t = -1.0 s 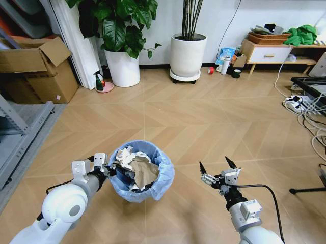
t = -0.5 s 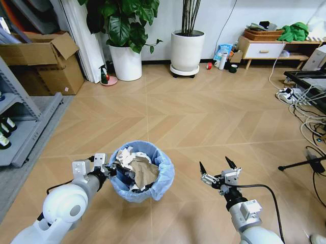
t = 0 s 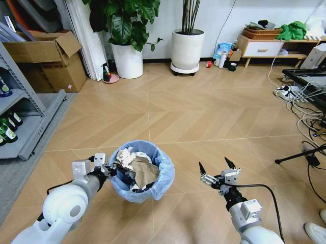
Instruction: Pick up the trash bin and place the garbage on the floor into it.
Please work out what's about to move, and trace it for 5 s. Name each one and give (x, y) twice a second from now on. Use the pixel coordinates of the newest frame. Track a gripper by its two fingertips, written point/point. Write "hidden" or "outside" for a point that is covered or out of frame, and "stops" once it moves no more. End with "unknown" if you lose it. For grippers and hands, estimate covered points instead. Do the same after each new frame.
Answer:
trash bin with blue liner: (142, 172) (142, 172) (136, 171) (125, 168) (118, 166) (113, 168) (114, 169) stops
robot's left gripper: (117, 162)/(118, 162) (117, 162)/(118, 162) (117, 163)/(117, 163) (103, 167)/(103, 167) (94, 169)/(94, 169) (93, 172)/(93, 172) (90, 175)/(94, 172) (86, 173)/(100, 166) (73, 159)/(94, 152) (59, 152)/(86, 150) (83, 154)/(109, 154)
robot's right gripper: (223, 158)/(201, 163) (223, 158)/(201, 163) (222, 158)/(200, 163) (222, 157)/(200, 162) (224, 157)/(202, 162) (225, 156)/(204, 161) (225, 155)/(204, 160) (227, 153)/(205, 157) (238, 147)/(215, 150) (257, 143)/(232, 143) (275, 137)/(244, 137)

